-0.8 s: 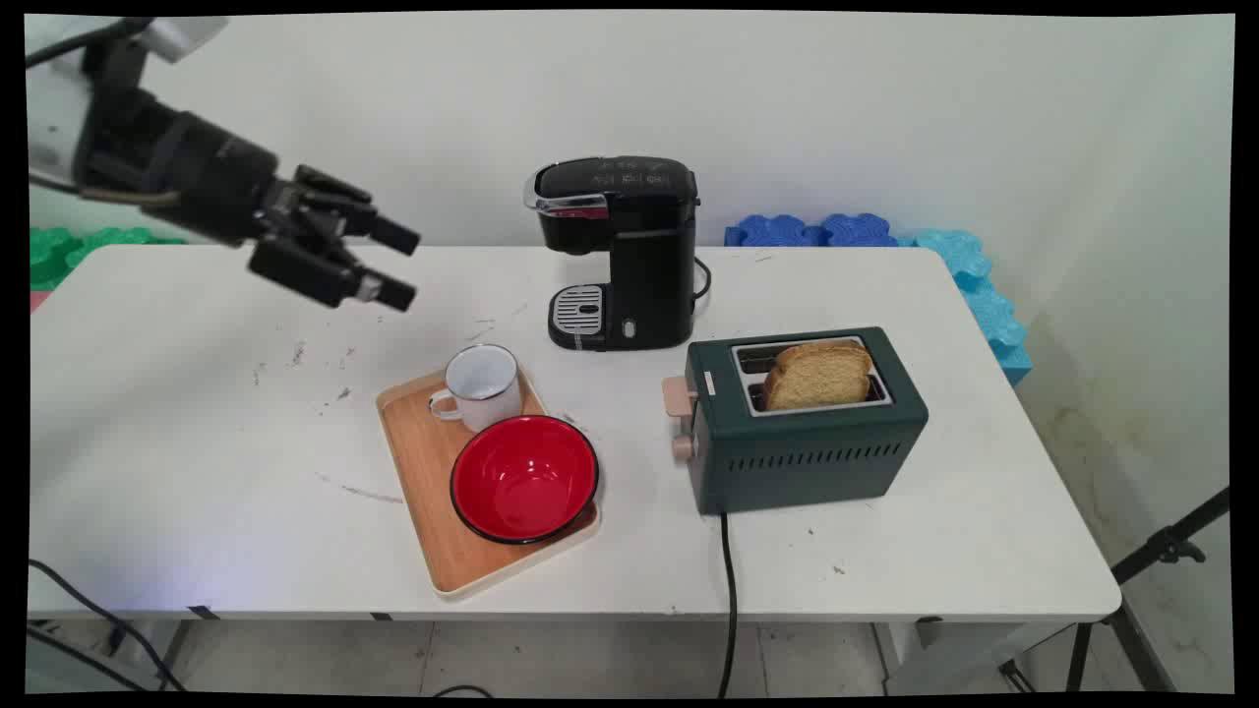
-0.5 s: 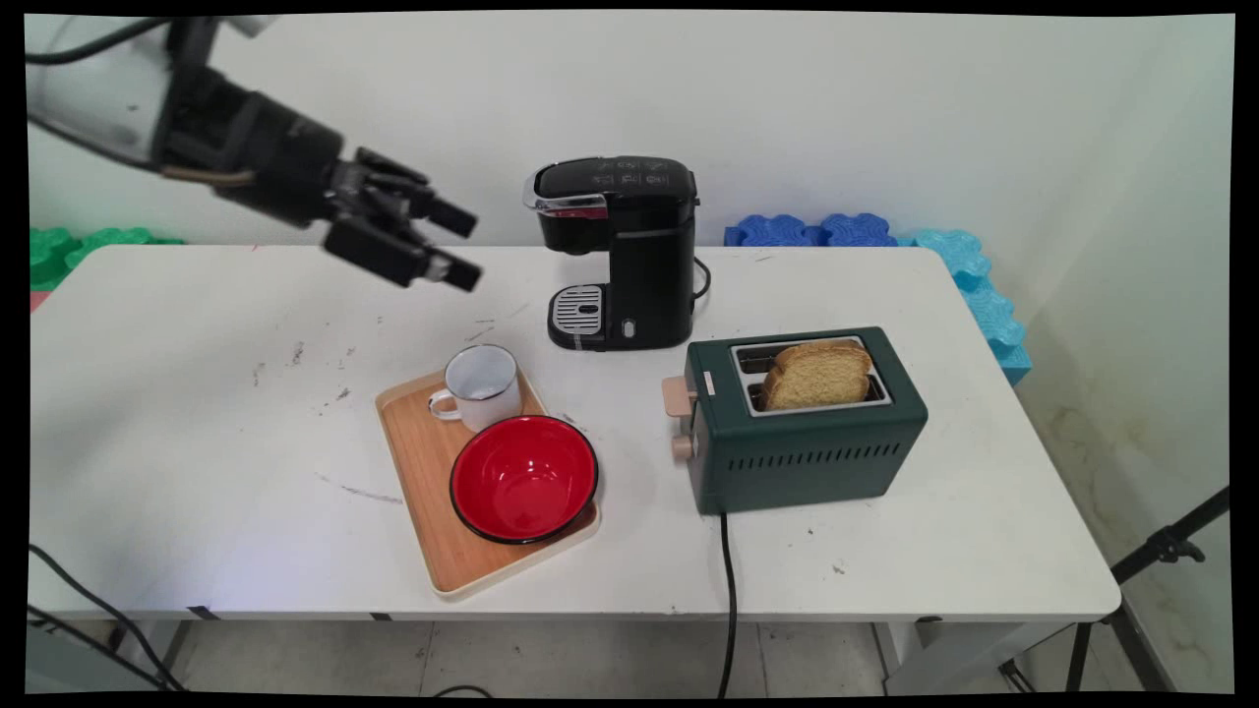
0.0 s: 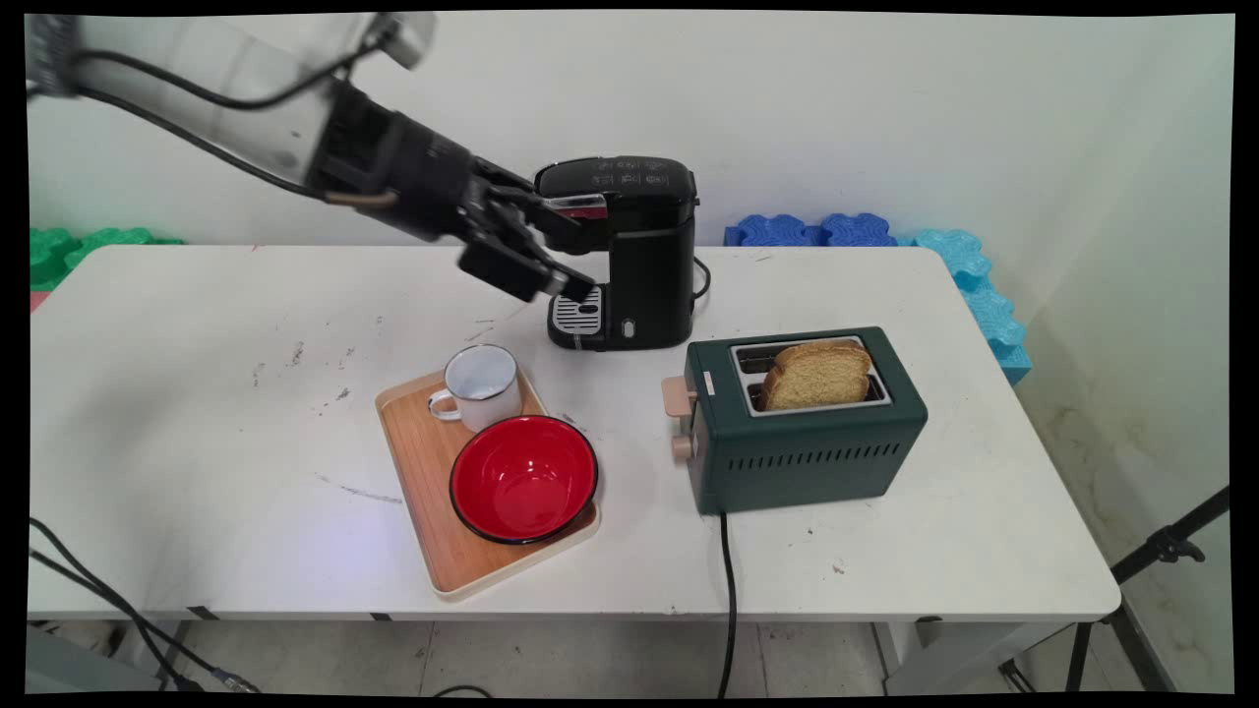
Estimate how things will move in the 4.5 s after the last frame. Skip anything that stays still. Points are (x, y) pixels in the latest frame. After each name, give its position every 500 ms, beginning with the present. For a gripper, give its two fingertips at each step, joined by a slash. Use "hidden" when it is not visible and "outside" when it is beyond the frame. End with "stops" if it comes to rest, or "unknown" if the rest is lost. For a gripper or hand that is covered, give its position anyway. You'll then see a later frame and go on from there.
slice of bread: (816, 380) (816, 380) (816, 380) (816, 380) (816, 380) (816, 384) (814, 393) (813, 400) stops
beige toaster lever: (677, 395) (677, 395) (677, 395) (677, 395) (677, 396) (677, 402) (679, 411) (679, 420) stops
black robot gripper: (588, 242)/(590, 291) (626, 287)/(625, 314) (660, 329)/(656, 337) (667, 350)/(663, 359) (674, 369)/(670, 379) (679, 382)/(675, 392) (679, 395)/(675, 404) (679, 404)/(675, 414) (677, 412)/(673, 422) (675, 415)/(671, 425)

